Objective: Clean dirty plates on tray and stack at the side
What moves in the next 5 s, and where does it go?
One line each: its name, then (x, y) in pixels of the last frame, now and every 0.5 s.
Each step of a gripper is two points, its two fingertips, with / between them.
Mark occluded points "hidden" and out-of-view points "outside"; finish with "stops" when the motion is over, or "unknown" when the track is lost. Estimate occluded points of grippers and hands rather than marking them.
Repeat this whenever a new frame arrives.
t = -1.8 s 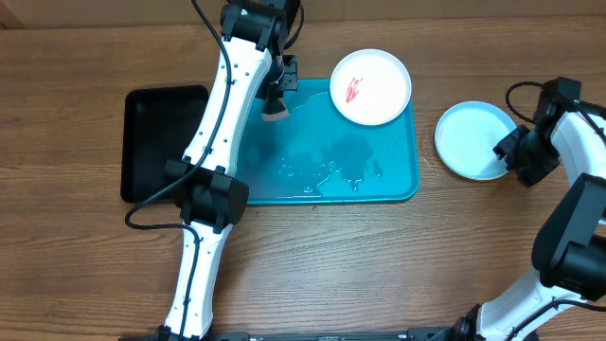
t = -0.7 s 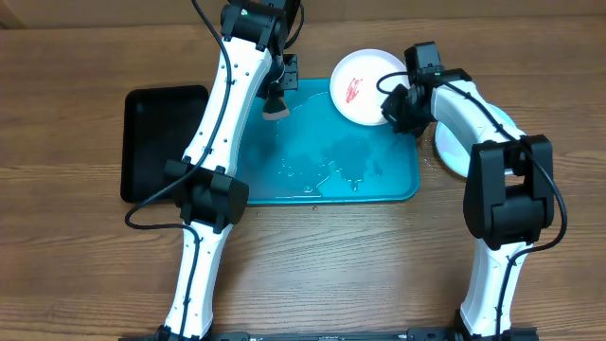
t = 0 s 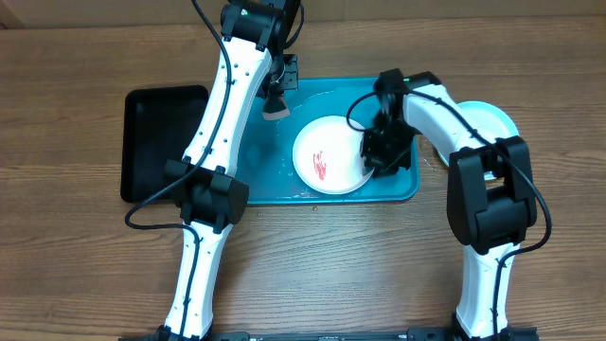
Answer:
white plate: (333, 154) (323, 148) (314, 141) (305, 136) (303, 138) stops
green and pink sponge: (276, 108) (281, 115) (286, 122) (290, 131) (298, 146) (295, 149) (278, 145) (310, 143) (287, 143) (284, 142) (277, 148)
robot's left gripper: (274, 94)/(274, 94) (274, 93)/(274, 93) (275, 96)/(275, 96) (293, 121)/(293, 121) (294, 142)/(294, 142) (300, 142)/(301, 142) (274, 138)/(274, 138) (313, 132)/(313, 132) (282, 138)/(282, 138) (317, 136)/(317, 136) (275, 143)/(276, 144)
robot's right gripper: (365, 175)/(374, 177) (361, 151)/(376, 149) (359, 153)/(359, 153) (343, 147)/(343, 147) stops

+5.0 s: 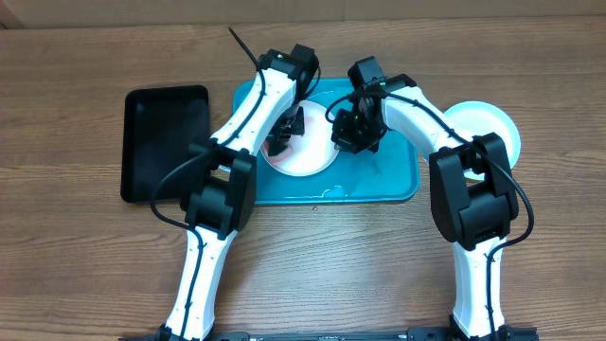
white plate: (300, 138) (300, 137) (300, 137) (299, 139) (299, 140) (308, 145) (355, 121) (381, 99) (387, 96) (376, 102) (425, 97)
green and pink sponge: (277, 148) (302, 138) (311, 143) (304, 145) (286, 140) (277, 108) (273, 108) stops
robot's left gripper: (275, 143)/(276, 144) (317, 131)/(317, 131) (275, 147)/(275, 147) (322, 123)/(322, 123) (270, 144)/(270, 144) (275, 96)/(275, 96) stops
robot's right gripper: (340, 148)/(340, 148) (340, 149)/(340, 149) (340, 149)/(340, 149) (340, 149)/(340, 149) (339, 149)/(339, 149) (348, 157)/(348, 157) (402, 129)/(402, 129) (417, 118)/(417, 118) (429, 117)/(429, 117) (419, 118)/(419, 118) (461, 117)/(462, 117)

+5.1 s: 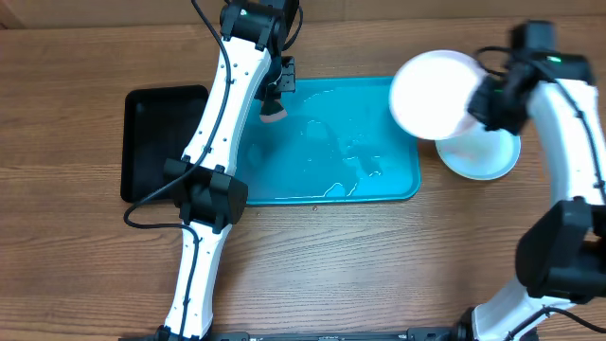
white plate: (438, 95) (485, 140) (479, 140) stops
green and pink sponge: (273, 111) (273, 111) (269, 112) (247, 126) (220, 143) (194, 160) (188, 163) stops
robot's left gripper: (270, 97)/(271, 97) (270, 97)/(271, 97) (265, 99)/(265, 99) (234, 97)/(234, 97) (188, 135)/(189, 135) (159, 162)/(195, 138) (205, 147)/(251, 130) (260, 122)/(309, 141) stops
robot's right gripper: (482, 121)/(483, 121) (512, 170)/(513, 171) (491, 146)/(516, 173) (438, 128)/(476, 152) (416, 125)/(455, 144) (413, 126)/(453, 144) (414, 128)/(454, 146) (435, 86)/(486, 101) (434, 93)/(474, 113) (453, 72)/(507, 82) (441, 155)/(496, 147)

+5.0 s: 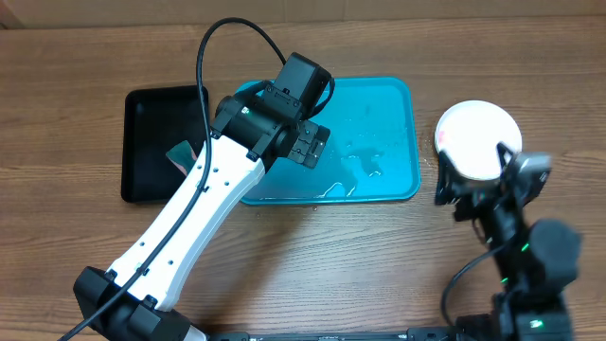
robot's left gripper: (259, 120)/(307, 141) (259, 120)/(307, 141) (259, 120)/(307, 141) (259, 120)/(307, 141) (261, 112)/(310, 134) (183, 68)/(248, 85) (160, 166)/(218, 174) (165, 197)/(217, 200) stops
robot's right gripper: (441, 155)/(496, 147) (423, 194)/(471, 185) stops

